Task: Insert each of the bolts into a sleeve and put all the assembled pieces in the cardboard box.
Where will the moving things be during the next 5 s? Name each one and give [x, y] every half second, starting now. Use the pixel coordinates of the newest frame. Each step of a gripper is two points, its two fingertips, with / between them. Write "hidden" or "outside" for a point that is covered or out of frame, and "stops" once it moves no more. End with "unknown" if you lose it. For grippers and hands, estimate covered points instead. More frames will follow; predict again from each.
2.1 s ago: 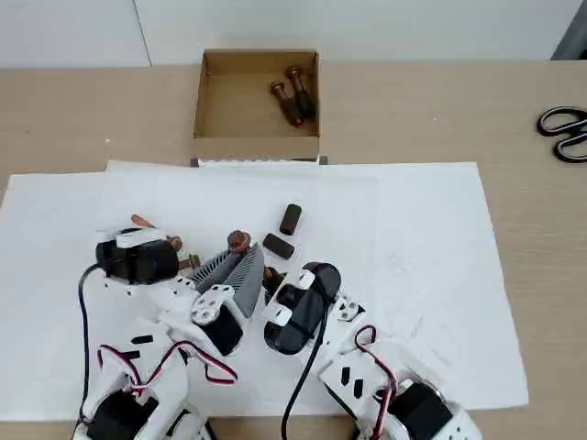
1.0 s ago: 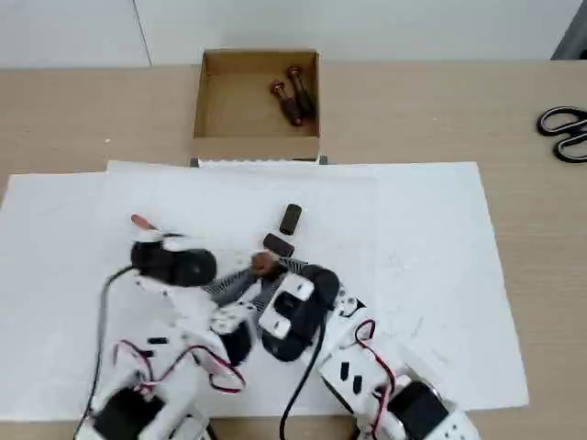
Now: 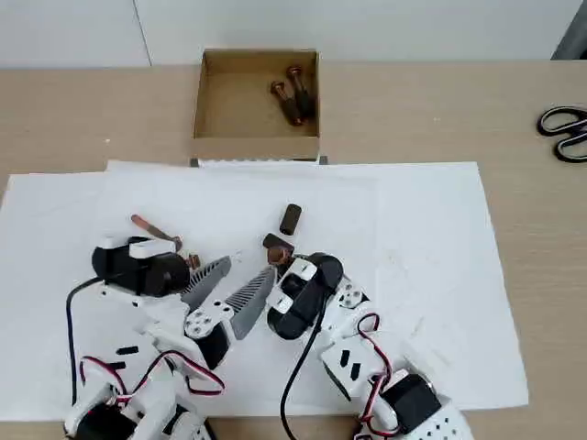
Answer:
copper bolt: [290, 270] [328, 250] [351, 234] hidden hidden hidden [260, 135] [261, 133] hidden hidden hidden
dark cylindrical sleeve: [291, 271] [328, 251] [351, 236] [349, 154] hidden hidden [258, 135] [260, 133] hidden hidden hidden
left gripper: [228, 258]/[274, 266] [171, 236]/[178, 238] [167, 240]/[178, 242] stops
right gripper: [282, 278]/[296, 258] [319, 257]/[338, 244] [338, 236]/[360, 229] [337, 154]/[359, 147] [300, 88]/[320, 82] [276, 99]/[297, 93] [280, 112]/[314, 105] [290, 152]/[323, 149] [295, 186]/[328, 186] [288, 201]/[321, 207] [272, 206]/[306, 213]

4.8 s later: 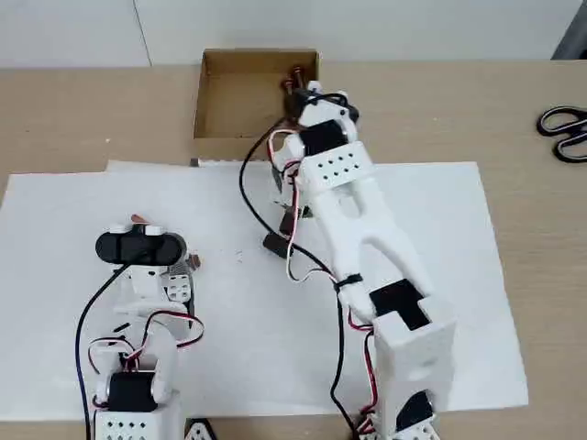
dark cylindrical sleeve: [291, 219] [291, 219] [291, 219] [288, 220] [289, 212] [328, 197] [382, 187] [391, 216] [400, 245] [407, 269] [407, 269]
left gripper: [167, 241]/[178, 243] [167, 241]/[178, 243] [167, 241]/[178, 243] [167, 241]/[178, 243] [164, 242]/[175, 244] [145, 235]/[157, 237] [123, 225]/[135, 229] [134, 224]/[143, 239] [144, 223]/[150, 248] [153, 227]/[157, 259] [158, 244]/[163, 272]
right gripper: [278, 203]/[311, 212] [263, 209]/[299, 214] [266, 214]/[301, 218] [276, 220]/[297, 218] [277, 213]/[298, 210] [317, 198]/[338, 195] [371, 187]/[393, 185] [380, 217]/[402, 214] [389, 246]/[411, 244] [396, 269]/[418, 267] [396, 269]/[418, 267]

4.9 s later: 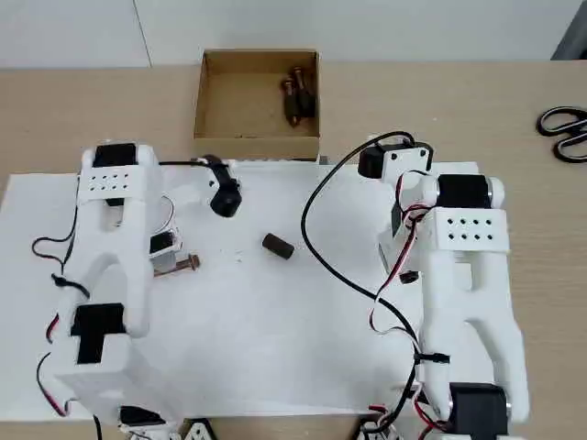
copper bolt: [175, 266] [175, 266] [176, 267] [168, 239] [160, 211] [152, 183] [179, 197] [206, 211] [229, 222] [247, 235] [256, 243]
dark cylindrical sleeve: [407, 269] [407, 269] [407, 269] [404, 263] [401, 258] [397, 253] [365, 256] [334, 259] [302, 276] [288, 282] [289, 277]
left gripper: [156, 242]/[160, 271] [167, 251]/[172, 274] [175, 261]/[178, 274] [168, 233]/[172, 245] [160, 205]/[167, 217] [152, 177]/[161, 188] [173, 188]/[185, 191] [194, 199]/[209, 195] [214, 209]/[232, 202] [231, 219]/[249, 213] [240, 227]/[259, 221]
right gripper: [396, 269]/[418, 267] [396, 269]/[418, 267] [396, 269]/[418, 267] [393, 266]/[415, 262] [391, 262]/[412, 256] [388, 258]/[409, 251] [357, 262]/[377, 252] [325, 266]/[344, 253] [294, 284]/[312, 268] [279, 290]/[298, 275] [279, 286]/[298, 270]

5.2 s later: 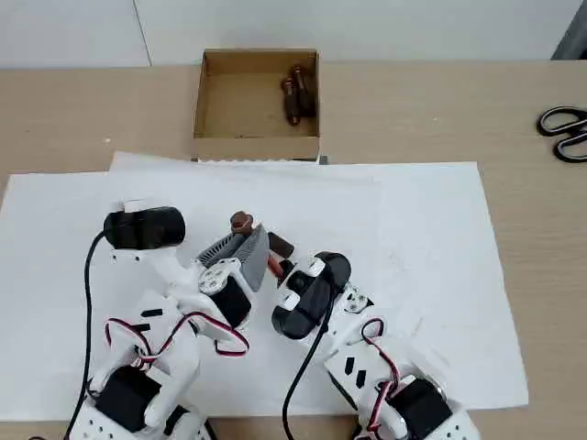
copper bolt: [258, 245] [258, 245] [258, 245] [256, 244] [264, 255] [273, 270] [281, 275] [294, 272] [314, 255] [335, 238] [348, 228]
dark cylindrical sleeve: [291, 276] [290, 277] [289, 278] [287, 279] [286, 276] [284, 276] [282, 277] [294, 272] [314, 255] [335, 238] [348, 228]
left gripper: [243, 229]/[261, 224] [243, 229]/[261, 224] [243, 229]/[261, 224] [241, 228]/[259, 223] [249, 241]/[268, 234] [258, 254]/[278, 251] [255, 259]/[288, 263] [230, 252]/[274, 264] [205, 249]/[237, 258] [181, 246]/[199, 251] [166, 244]/[177, 247]
right gripper: [281, 284]/[300, 269] [279, 286]/[299, 270] [278, 287]/[297, 271] [276, 287]/[295, 271] [276, 285]/[291, 263] [274, 284]/[286, 259] [273, 283]/[285, 258] [281, 276]/[295, 251] [300, 257]/[318, 235] [319, 237]/[341, 219] [318, 192]/[341, 177]

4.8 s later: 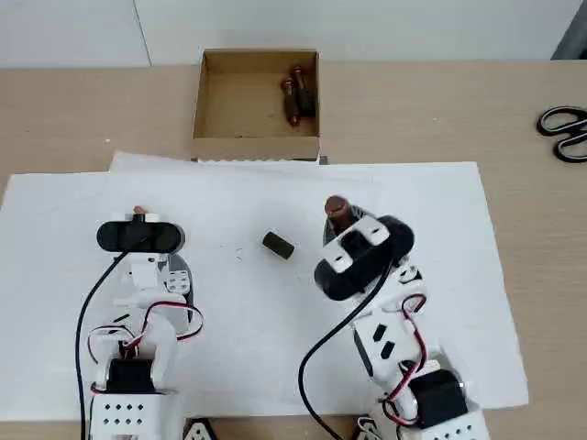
copper bolt: [348, 228] hidden hidden hidden [278, 93] stops
dark cylindrical sleeve: [348, 228] hidden hidden hidden [266, 97] stops
left gripper: [166, 244]/[177, 247] [166, 244]/[177, 247] [166, 244]/[177, 247] [166, 244]/[177, 247] [166, 244]/[177, 247] [166, 244]/[177, 247] [166, 244]/[177, 247] [166, 244]/[177, 247] [148, 246]/[159, 249] [118, 249]/[128, 252] [118, 249]/[128, 252]
right gripper: [330, 225]/[355, 209] [299, 143]/[321, 130] [269, 79]/[290, 68] [260, 79]/[293, 54] [266, 90]/[301, 68] [272, 120]/[304, 106] [263, 172]/[295, 165] [258, 215]/[291, 213] [260, 233]/[291, 228] [260, 242]/[289, 230] [264, 252]/[285, 233]

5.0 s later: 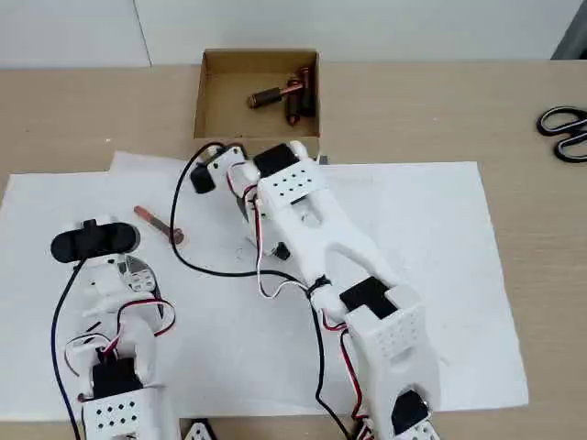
dark cylindrical sleeve: [278, 245] [278, 245] [277, 247] [274, 236] hidden hidden [425, 253] [424, 278] [420, 284] stops
left gripper: [118, 249]/[128, 252] [118, 249]/[128, 252] [118, 249]/[128, 252] [118, 249]/[128, 252] [114, 243]/[125, 246] [100, 217]/[112, 220] [90, 196]/[105, 199] [109, 205]/[121, 213] [120, 182]/[127, 199] [140, 192]/[145, 219] [146, 210]/[150, 242]
right gripper: [264, 252]/[285, 233] [268, 256]/[282, 235] [269, 256]/[281, 236] [266, 244]/[278, 225] [350, 209]/[368, 197] [391, 227]/[411, 218] [413, 258]/[435, 251] [411, 283]/[433, 275] [408, 288]/[430, 280] stops

